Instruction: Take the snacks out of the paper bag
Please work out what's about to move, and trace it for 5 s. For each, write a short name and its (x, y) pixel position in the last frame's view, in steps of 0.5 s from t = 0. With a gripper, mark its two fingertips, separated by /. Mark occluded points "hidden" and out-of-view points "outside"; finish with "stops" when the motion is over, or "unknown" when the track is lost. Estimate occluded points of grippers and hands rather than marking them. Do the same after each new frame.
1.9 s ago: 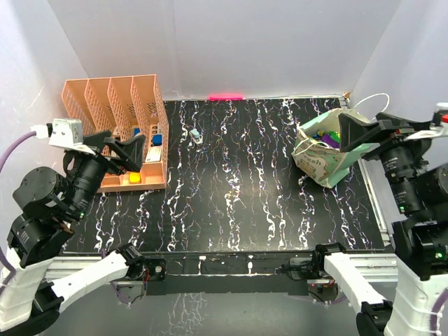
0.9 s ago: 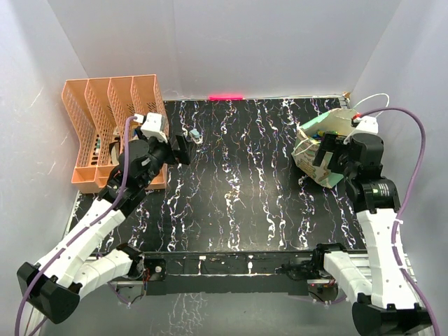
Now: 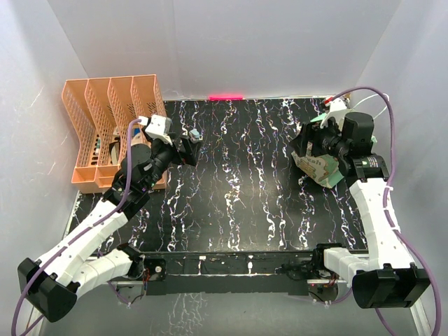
green paper bag: (330, 148) (330, 148) (328, 148) (283, 169) (256, 178) (252, 179) stops
robot's left gripper: (176, 134)/(201, 140) (177, 135)/(202, 141) (178, 136)/(203, 142) (169, 139)/(195, 139) (129, 163)/(154, 154) (180, 175)/(196, 167) (203, 179)/(214, 171) (213, 177)/(217, 169) (218, 174)/(221, 168) (219, 166)/(220, 165) (204, 169)/(204, 169)
robot's right gripper: (290, 142)/(308, 138) (285, 144)/(299, 143) (270, 150)/(275, 149) (213, 175)/(216, 175) (171, 182)/(178, 179) (208, 171)/(230, 162) (251, 170)/(270, 161) (246, 173)/(267, 165) (247, 173)/(268, 165) (251, 173)/(274, 166) (280, 160)/(307, 156)

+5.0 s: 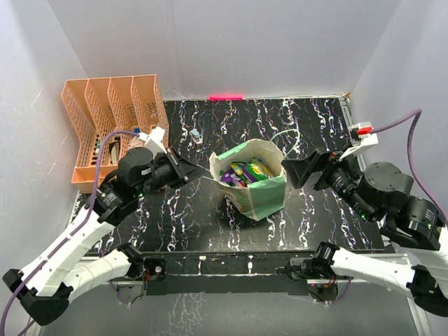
green paper bag: (251, 178) (202, 197) (182, 200) (180, 200) (170, 204) (172, 212) (173, 213) (172, 213) (171, 213) (163, 209) (158, 206)
green snack packet: (257, 172) (207, 190) (188, 193) (189, 190) (182, 204) (190, 215) (191, 216) (189, 216) (188, 217) (179, 213) (166, 209)
yellow-green Fox's candy packet: (241, 173) (191, 190) (169, 192) (169, 188) (166, 192) (173, 198) (174, 199) (172, 199) (171, 200) (164, 201) (157, 204)
purple snack packet: (249, 174) (200, 192) (180, 194) (180, 191) (176, 201) (184, 211) (186, 211) (184, 211) (183, 211) (173, 210) (167, 211)
robot's left gripper: (204, 169)/(204, 169) (155, 170)/(155, 170) (140, 167)/(140, 167) (134, 163)/(134, 163) (136, 149)/(136, 149) (161, 167)/(161, 168) (158, 169)/(158, 169) (153, 170)/(154, 170) (152, 172)/(152, 172) (146, 175)/(147, 175) (134, 179)/(135, 179)
robot's right gripper: (280, 160)/(307, 156) (257, 162)/(285, 154) (224, 171)/(250, 166) (220, 168)/(222, 167) (198, 210)/(200, 209) (217, 219)/(228, 214) (199, 204)/(215, 200) (192, 213)/(207, 212) (188, 209)/(200, 210) (185, 209)/(187, 209) (168, 195)/(170, 195)

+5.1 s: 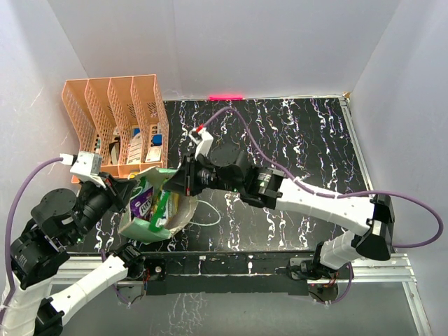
green paper bag: (158, 206) (161, 207) (162, 208) (167, 211) (181, 224) (175, 220) (168, 217) (166, 216) (165, 216) (162, 212) (162, 212)
green snack packet: (162, 207) (205, 153) (266, 139) (259, 123) (272, 143) stops
yellow-green Fox's candy packet: (155, 205) (161, 204) (163, 203) (168, 206) (188, 217) (181, 210) (175, 208) hidden hidden hidden (168, 210)
purple snack packet: (167, 211) (174, 213) (175, 213) (181, 216) (202, 229) (195, 225) (188, 223) (184, 223) (184, 223) hidden (178, 216)
robot's left gripper: (135, 179)/(135, 179) (135, 179)/(136, 179) (140, 178)/(140, 178) (167, 189)/(167, 189) (187, 210)/(187, 210) (154, 185)/(154, 185) (132, 176)/(132, 176) (126, 178)/(126, 178) (125, 179)/(126, 179) (124, 180)/(124, 180) (119, 182)/(119, 182)
robot's right gripper: (163, 186)/(164, 185) (223, 127)/(224, 127) (285, 131)/(286, 131) (270, 104)/(272, 105) (287, 155)/(293, 160) (254, 160)/(268, 161) (189, 216)/(202, 212) (178, 209)/(190, 209) (174, 205)/(185, 206) (168, 201)/(175, 203) (170, 202)/(172, 202)

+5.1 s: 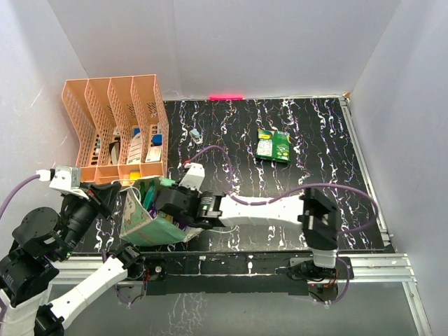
yellow-green Fox's candy packet: (168, 210) (175, 204) (198, 179) (249, 155) (274, 157) (271, 139) (272, 142) stops
robot's left gripper: (119, 182)/(119, 182) (120, 182)/(120, 182) (119, 182)/(120, 182) (120, 181)/(120, 181) (121, 181)/(121, 181) (121, 179)/(121, 179) (125, 179)/(125, 179) (127, 180)/(127, 180) (130, 180)/(130, 180) stops
robot's right gripper: (171, 201)/(173, 202) (177, 195)/(179, 195) (198, 171)/(200, 170) (257, 144)/(260, 145) (277, 161)/(279, 161) (275, 127)/(276, 127) (281, 135)/(282, 136) (282, 137)/(284, 138) (279, 153)/(289, 157) (202, 206)/(214, 201) (187, 211)/(202, 213)

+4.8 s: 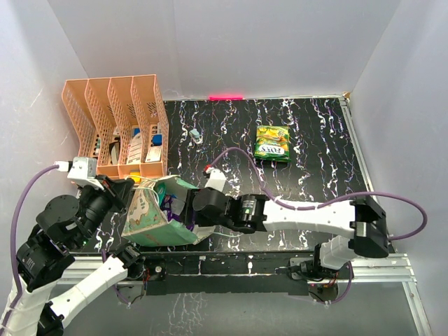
purple snack packet: (183, 213) (182, 213) (178, 211) (174, 210) (176, 208) (182, 193) (222, 159) (268, 133) (281, 121) (280, 122) (277, 129)
robot's left gripper: (132, 179)/(132, 179) (131, 180)/(131, 180) (135, 182)/(135, 182) (133, 185)/(133, 185) (131, 187)/(132, 187) (126, 188)/(127, 188) stops
robot's right gripper: (181, 216)/(197, 215) (191, 212)/(205, 216) (183, 213)/(196, 217) (180, 211)/(183, 212) (177, 202)/(179, 202) (180, 188)/(183, 188) (225, 161)/(228, 160) (281, 133)/(284, 134) (286, 117)/(287, 119) (285, 118)/(285, 120) (284, 131)/(284, 132)

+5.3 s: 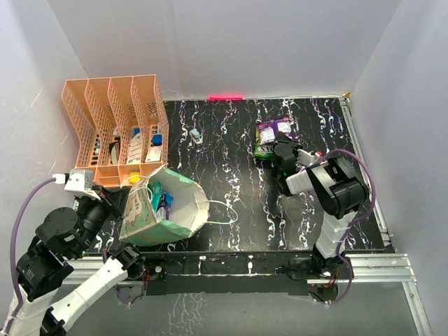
green paper bag: (164, 208) (164, 208) (164, 208) (165, 208) (167, 209) (166, 217) (164, 222) (164, 221) (166, 218) (166, 215) (165, 212)
robot's left gripper: (127, 187)/(127, 187) (127, 187)/(127, 187) (127, 187)/(128, 187) (131, 183)/(132, 183) (139, 184)/(139, 184) (169, 167)/(169, 167) (161, 173)/(161, 173) (140, 182)/(140, 182) (135, 181)/(136, 181) (131, 182)/(131, 182) (132, 182)/(132, 182)
robot's right gripper: (281, 132)/(281, 135) (281, 137)/(280, 143) (272, 154)/(281, 170) (241, 187)/(256, 185) (216, 216)/(224, 211) (210, 242)/(211, 241) (186, 257)/(187, 255) (214, 231)/(229, 214) (193, 217)/(190, 204) (183, 206)/(174, 197) (172, 204)/(167, 200)

